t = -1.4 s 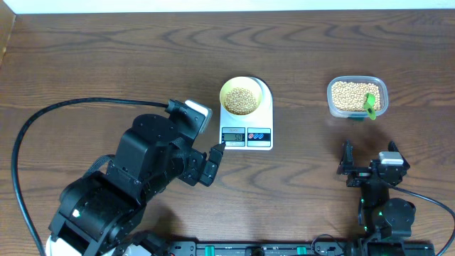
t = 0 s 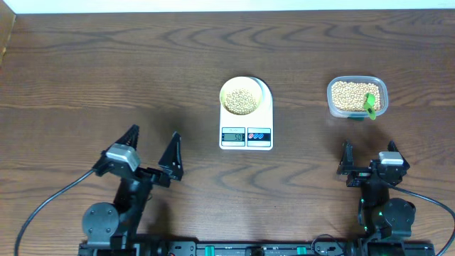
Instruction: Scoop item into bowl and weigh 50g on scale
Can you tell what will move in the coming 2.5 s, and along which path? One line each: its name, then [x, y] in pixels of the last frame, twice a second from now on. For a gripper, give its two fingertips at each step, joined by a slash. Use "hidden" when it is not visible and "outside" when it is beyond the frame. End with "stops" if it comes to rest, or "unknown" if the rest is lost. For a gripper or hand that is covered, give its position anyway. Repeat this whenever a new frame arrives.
robot's left gripper: [139, 125]/[177, 134] [147, 134]/[183, 144] [152, 138]/[185, 145] [150, 142]/[183, 146] stops

